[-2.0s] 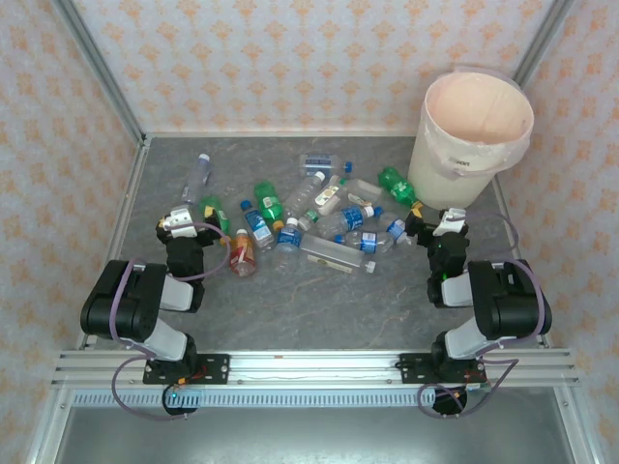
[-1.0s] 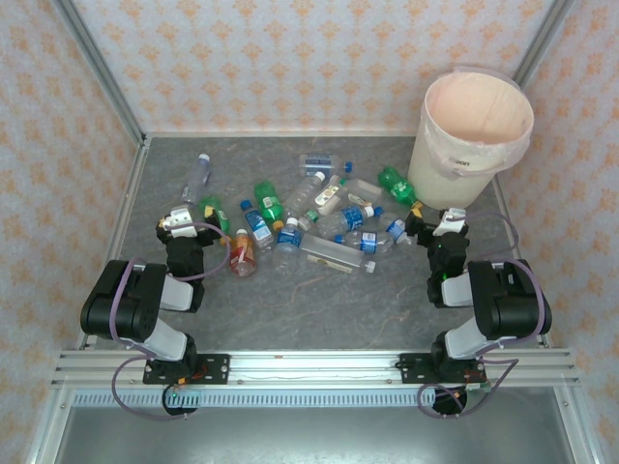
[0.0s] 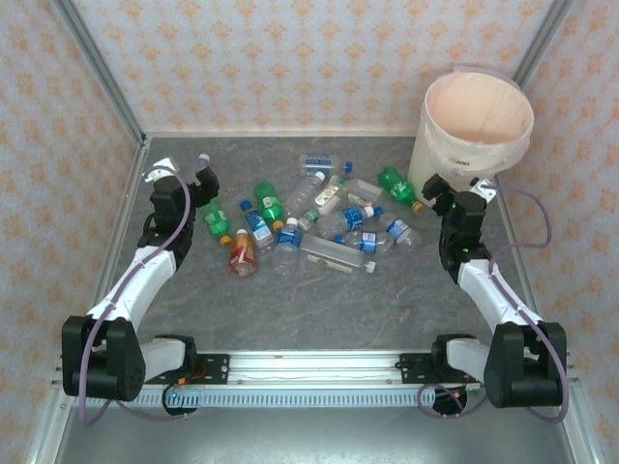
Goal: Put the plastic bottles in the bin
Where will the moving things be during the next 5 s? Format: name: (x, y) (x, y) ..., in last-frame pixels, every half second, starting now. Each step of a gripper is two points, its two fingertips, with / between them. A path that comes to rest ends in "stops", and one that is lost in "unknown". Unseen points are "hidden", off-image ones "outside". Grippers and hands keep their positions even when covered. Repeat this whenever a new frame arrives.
square clear bottle with white cap: (336, 255) (336, 255) (336, 255) (335, 255) (332, 256) (329, 258) (327, 261) (326, 262) (325, 260) (322, 253) (327, 241)
robot's left gripper: (171, 186)/(203, 171) (209, 199)/(240, 188) (211, 193)/(242, 183) (211, 194)/(242, 184) (213, 191)/(244, 180) (213, 191)/(245, 180) (211, 190)/(243, 180) (207, 194)/(239, 183) (206, 194)/(238, 183) (213, 189)/(245, 178) (214, 186)/(245, 175)
robot's right gripper: (439, 179)/(466, 199) (377, 201)/(408, 207) (335, 240)/(361, 232) (328, 254)/(353, 245) (322, 262)/(345, 252) (321, 264)/(346, 254) (308, 260)/(334, 246) (301, 259)/(322, 246) (315, 272)/(339, 257) (324, 274)/(343, 265) (328, 260)/(345, 253)

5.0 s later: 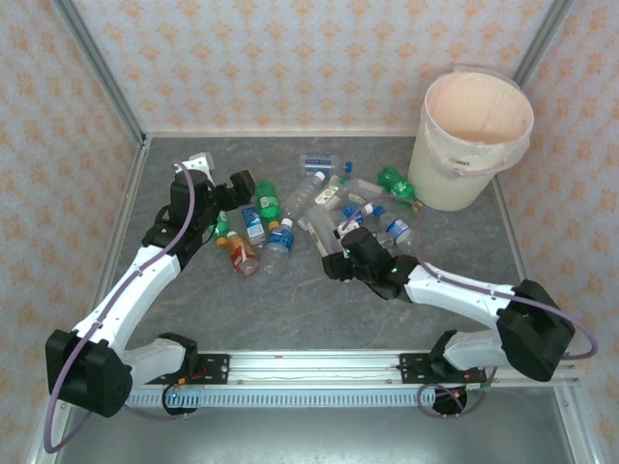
square clear bottle with white cap: (327, 241) (336, 220) (372, 173) (408, 127) (443, 90) (472, 93) (482, 103) hidden hidden hidden hidden
robot's left gripper: (214, 186)/(245, 175) (219, 187)/(251, 178) (212, 178)/(243, 169) (235, 184)/(264, 177) (252, 186)/(283, 181) (258, 183)/(290, 178) (259, 184)/(292, 179) (261, 178)/(294, 174) (263, 172)/(298, 170) (259, 173)/(295, 172) (247, 194)/(281, 188)
robot's right gripper: (328, 259)/(345, 253) (332, 242)/(351, 238) (322, 192)/(341, 191) (344, 132)/(362, 139) (431, 98)/(445, 113) (467, 89)/(476, 108) (467, 95)/(476, 114) (476, 90)/(489, 116) (475, 118)/(489, 143) (469, 119)/(487, 143) (391, 152)/(415, 166)

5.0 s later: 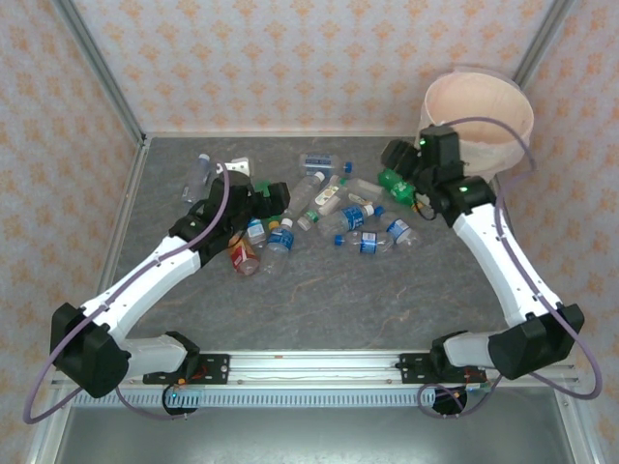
clear bottle with white and green label: (323, 202) (323, 202) (323, 202) (324, 203) (321, 200) (321, 200) (323, 189) (343, 149) (403, 118) (438, 116) (472, 114)
robot's left gripper: (247, 193)/(281, 188) (239, 212)/(272, 207) (236, 212)/(269, 207) (235, 215)/(268, 211) (234, 216)/(267, 211) (232, 216)/(265, 211) (233, 215)/(266, 210) (247, 203)/(279, 199) (269, 186)/(299, 185) (275, 176)/(305, 176) (274, 175)/(304, 175)
robot's right gripper: (392, 151)/(416, 165) (340, 183)/(360, 194) (328, 181)/(346, 194) (324, 187)/(340, 199) (318, 187)/(335, 199) (317, 190)/(333, 201) (319, 178)/(334, 188) (337, 128)/(353, 141) (418, 85)/(432, 101) (498, 72)/(508, 92) (505, 86)/(513, 106)

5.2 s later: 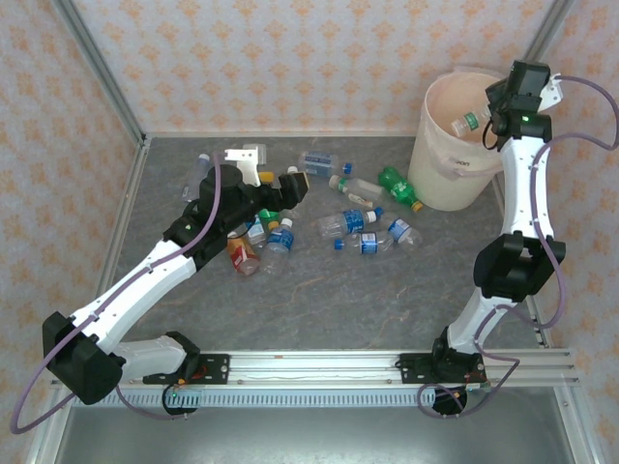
blue-label water bottle with white cap: (279, 246) (279, 246) (279, 246) (279, 246) (279, 246) (280, 247) (288, 244) (302, 230) (318, 213) (327, 211) (332, 210)
robot's left gripper: (273, 174)/(303, 174) (270, 174)/(301, 175) (266, 183)/(298, 182) (262, 212)/(294, 211) (266, 243)/(293, 242) (264, 259)/(289, 259) (279, 267)/(297, 268) (293, 252)/(312, 255) (309, 230)/(329, 238) (314, 234)/(334, 243) (316, 234)/(336, 243)
robot's right gripper: (502, 91)/(510, 111) (497, 87)/(511, 119) (491, 77)/(511, 113) (446, 117)/(473, 146) (413, 154)/(442, 173) (405, 169)/(433, 185) (395, 178)/(417, 195) (388, 177)/(405, 190) (349, 187)/(360, 194) (327, 184)/(337, 188) (331, 183)/(336, 185)

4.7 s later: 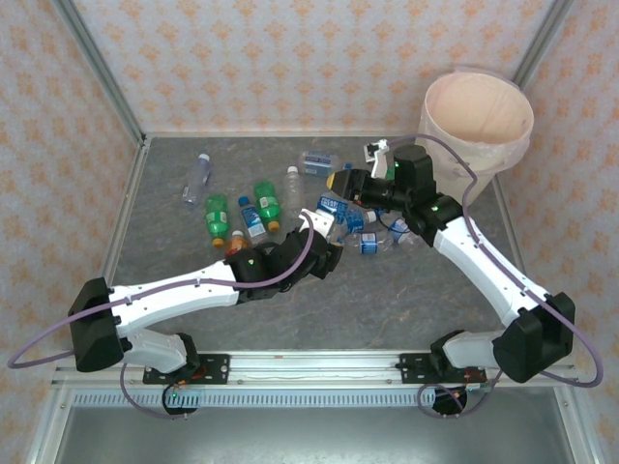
blue-label water bottle with white cap: (330, 212) (333, 209) (364, 185) (414, 146) (463, 108) hidden hidden hidden hidden hidden hidden
robot's left gripper: (315, 235)/(335, 244) (310, 231)/(341, 245) (282, 201)/(321, 210) (270, 197)/(307, 205) (276, 199)/(312, 205) (266, 198)/(301, 202) (263, 200)/(299, 202) (256, 202)/(293, 199) (225, 223)/(259, 211) (209, 252)/(238, 240) (221, 266)/(247, 256)
robot's right gripper: (328, 182)/(336, 186) (333, 182)/(339, 184) (363, 153)/(369, 156) (437, 89)/(443, 96) (512, 64)/(518, 73) (517, 75)/(523, 85) (503, 87)/(519, 109) (490, 79)/(520, 110) (404, 104)/(439, 121) (385, 113)/(421, 125) (385, 114)/(423, 125)

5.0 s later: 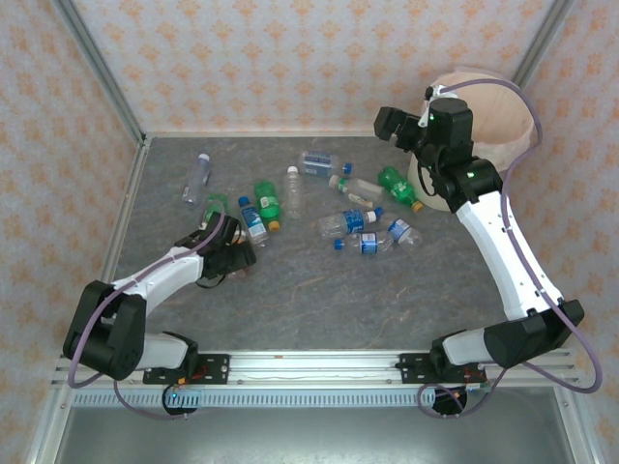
bottle with red and gold label: (236, 255) (238, 253) (237, 237) (267, 204) (297, 185) (309, 181) (311, 182) (311, 183) (376, 148) (440, 114) (470, 102)
robot's left gripper: (221, 266)/(247, 257) (229, 268)/(250, 261) (232, 252)/(249, 246) (262, 218)/(278, 218) (294, 196)/(312, 199) (303, 191)/(322, 196) (303, 193)/(321, 198) (298, 191)/(325, 199) (279, 182)/(315, 189) (275, 185)/(311, 191) (270, 187)/(306, 191)
robot's right gripper: (385, 114)/(423, 125) (385, 114)/(422, 125) (385, 113)/(421, 124) (374, 112)/(401, 120) (344, 122)/(359, 125) (305, 145)/(320, 145) (305, 152)/(314, 152) (309, 152)/(316, 152) (372, 115)/(378, 118) (478, 83)/(483, 89) (508, 92)/(511, 99)

